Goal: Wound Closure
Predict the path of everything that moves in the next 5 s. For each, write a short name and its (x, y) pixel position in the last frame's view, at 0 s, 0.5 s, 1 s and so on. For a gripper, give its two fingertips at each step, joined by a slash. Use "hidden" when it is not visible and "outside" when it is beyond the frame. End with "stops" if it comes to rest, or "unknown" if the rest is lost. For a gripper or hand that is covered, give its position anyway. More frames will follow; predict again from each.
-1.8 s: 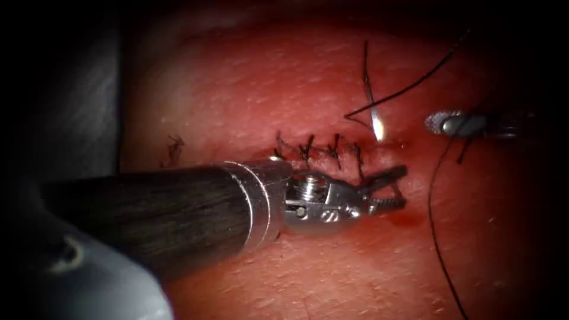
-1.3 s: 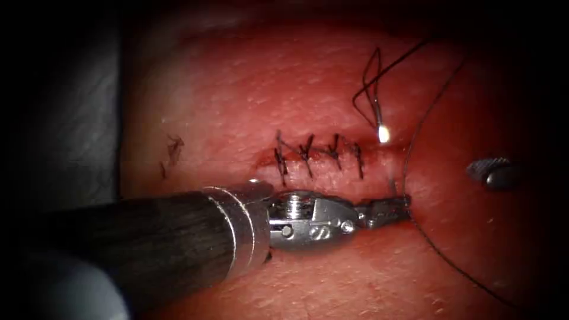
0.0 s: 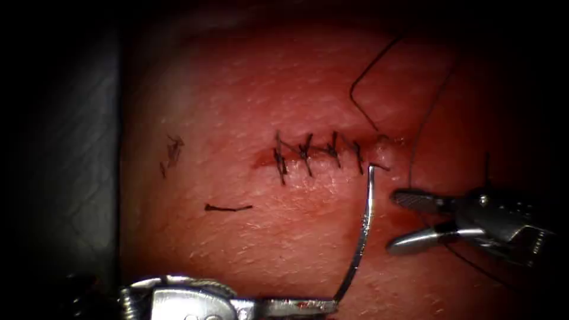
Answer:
curved suture needle: (362, 236) (270, 64) (218, 17) (226, 29) (229, 37) (210, 31) (190, 25) (183, 23) (195, 28) (213, 36) (214, 37)
black suture thread: (413, 124) (382, 93) (378, 93) (378, 120) (375, 139) (361, 132) (348, 124) (341, 127) (340, 150) (321, 182) (294, 182)
left gripper: (337, 305)/(336, 319) (243, 136)/(250, 164) (198, 56)/(209, 80) (209, 72)/(218, 95) (213, 83)/(221, 104) (196, 72)/(203, 91) (178, 61)/(185, 79) (171, 56)/(179, 73) (184, 63)/(193, 79) (202, 74)/(210, 89) (204, 76)/(212, 91)
right gripper: (391, 196)/(388, 247) (377, 164)/(365, 220) (390, 143)/(373, 196) (386, 193)/(377, 222) (383, 227)/(379, 240) (381, 196)/(374, 224) (380, 164)/(369, 209) (379, 176)/(370, 215) (380, 236)/(378, 246) outside (413, 185)/(397, 252)

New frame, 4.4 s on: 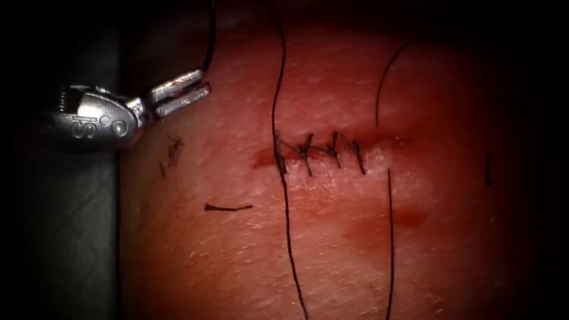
black suture thread: (327, 182) (295, 182) (292, 182) (293, 180) (282, 188) (273, 193) (266, 196) stops
right gripper: outside (417, 194)/(400, 264) (397, 148)/(387, 204) (378, 183)/(376, 193) (369, 240)/(367, 251) (358, 275)/(356, 285) (346, 293)/(344, 303) (383, 234)/(375, 257) (452, 83)/(433, 130) (376, 52)/(362, 78) (371, 62)/(365, 76)

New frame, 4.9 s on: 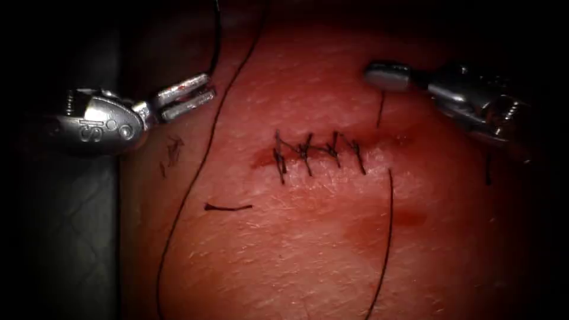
curved suture needle: (218, 38) (218, 38) (201, 63) (186, 87) (180, 96) (180, 96) (180, 96) (180, 96) (180, 96) hidden (176, 98)
black suture thread: (266, 196) (269, 192) (260, 181) (264, 182) (266, 182) (272, 179) (282, 174) (292, 169) (351, 154) (376, 142) (372, 136)
left gripper: (207, 77)/(214, 92) (208, 78)/(214, 92) (184, 69)/(201, 102) (144, 118)/(166, 190) (148, 169)/(166, 241) (178, 189)/(190, 239) (207, 187)/(214, 219) (236, 186)/(238, 199) (312, 126)/(312, 141) (361, 85)/(362, 95) (355, 117)/(358, 125)
right gripper: (367, 67)/(365, 75) (384, 42)/(364, 82) (397, 58)/(377, 104) (397, 70)/(376, 119) (397, 79)/(377, 128) (411, 84)/(392, 137) (435, 89)/(417, 148) (459, 93)/(442, 158) (332, 183)/(331, 195) (325, 206)/(324, 218) (328, 155)/(323, 178)

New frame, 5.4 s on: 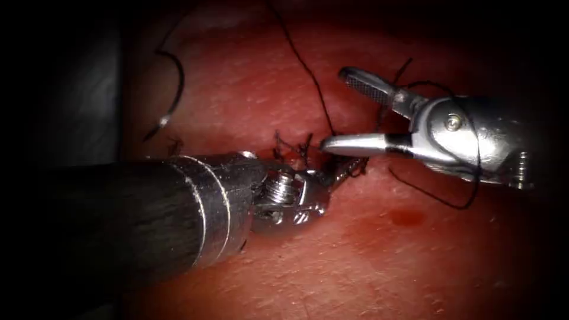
black suture thread: (373, 121) (349, 127) (352, 124) (365, 125) (360, 125) (353, 121) (348, 121) (347, 120) (345, 116) (340, 107) (359, 88)
left gripper: (363, 153)/(366, 161) (324, 177)/(327, 188) (334, 92)/(340, 107) (368, 60)/(372, 69) (360, 76)/(363, 85) (352, 112)/(355, 119) (345, 143)/(347, 151) (355, 154)/(359, 163) (357, 147)/(362, 158) (353, 136)/(357, 146) (325, 58)/(327, 69)
right gripper: (340, 73)/(321, 145) (354, 75)/(333, 138) (339, 114)/(321, 174) (320, 152)/(313, 219) (322, 162)/(319, 233) (359, 125)/(355, 197) (385, 102)/(374, 164) (397, 77)/(375, 126) (393, 64)/(369, 98) (366, 52)/(359, 64) (393, 70)/(388, 78)

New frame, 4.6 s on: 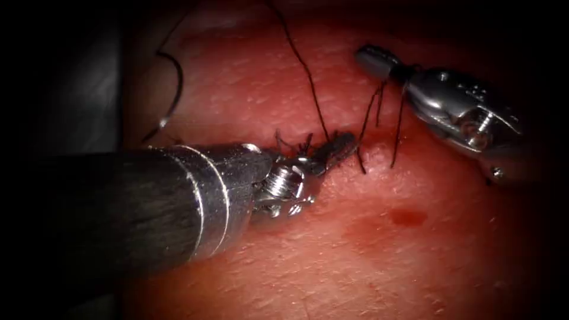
black suture thread: (339, 105) (364, 84) (362, 84) (360, 84) (361, 88) (362, 92) (362, 95) (362, 104) (360, 113) (355, 107) (356, 108)
left gripper: (352, 134)/(357, 144) (318, 39)/(319, 50) outside outside outside outside outside outside outside (291, 52)/(292, 62) (309, 74)/(310, 85)
right gripper: (360, 50)/(357, 57) (401, 76)/(396, 83) (390, 112)/(384, 120) (379, 149)/(373, 157) (381, 170)/(373, 177) (380, 183)/(372, 190) (378, 191)/(371, 198) (395, 192)/(374, 214) (427, 182)/(388, 231) (419, 154)/(388, 204) (381, 113)/(363, 147)

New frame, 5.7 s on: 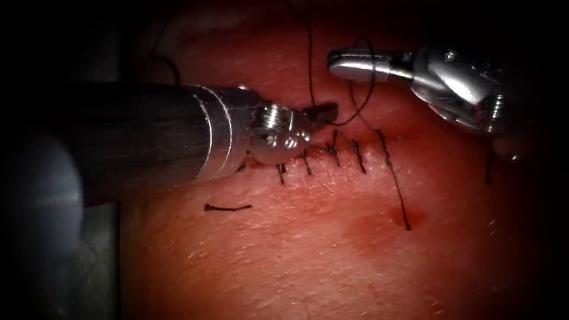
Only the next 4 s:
black suture thread: (357, 108) (360, 113) (362, 118) (368, 126) (373, 131) (370, 131) (359, 128) (335, 132) (310, 136)
left gripper: (335, 106)/(336, 117) (338, 96)/(339, 107) (341, 86)/(342, 96) (347, 87)/(348, 97) (346, 88)/(347, 98) (343, 88)/(344, 98) (333, 92)/(334, 103) (315, 140)/(317, 150) (299, 229)/(301, 241)
right gripper: (329, 55)/(328, 67) (340, 102)/(342, 112) (350, 148)/(356, 158) (370, 199)/(378, 208) (393, 213)/(427, 243) (381, 218)/(415, 244) (384, 224)/(394, 232) (385, 205)/(390, 209) (374, 132)/(380, 140)

